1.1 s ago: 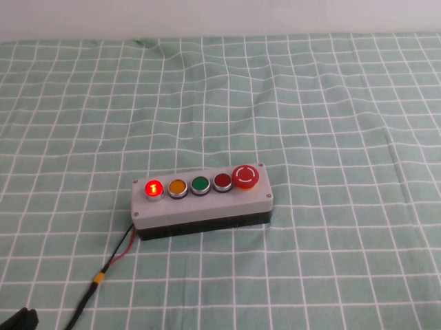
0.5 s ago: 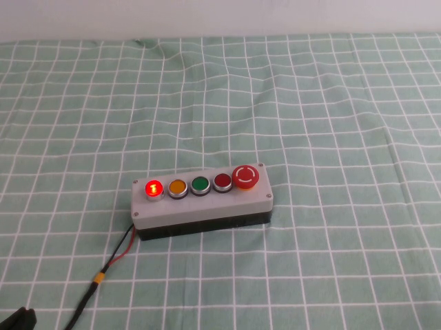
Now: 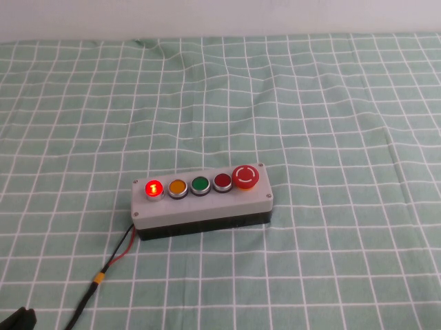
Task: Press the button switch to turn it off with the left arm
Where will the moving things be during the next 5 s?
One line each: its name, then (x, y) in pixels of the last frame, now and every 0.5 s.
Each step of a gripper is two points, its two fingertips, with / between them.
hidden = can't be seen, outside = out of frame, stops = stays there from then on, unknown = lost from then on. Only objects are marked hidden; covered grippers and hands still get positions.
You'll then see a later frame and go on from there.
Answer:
robot's left gripper: (27, 317)/(27, 317) (25, 312)/(25, 312) outside outside outside outside (39, 120)/(39, 120) (96, 145)/(96, 145) (149, 173)/(149, 173) (154, 182)/(154, 182) (158, 180)/(158, 180)

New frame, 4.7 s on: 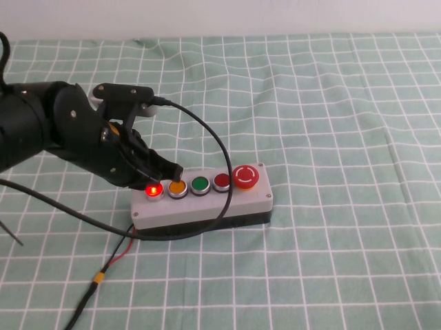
robot's left gripper: (156, 181)/(156, 181) (159, 180)/(159, 180) (133, 123)/(133, 123) (19, 79)/(19, 79) outside outside outside outside outside outside outside

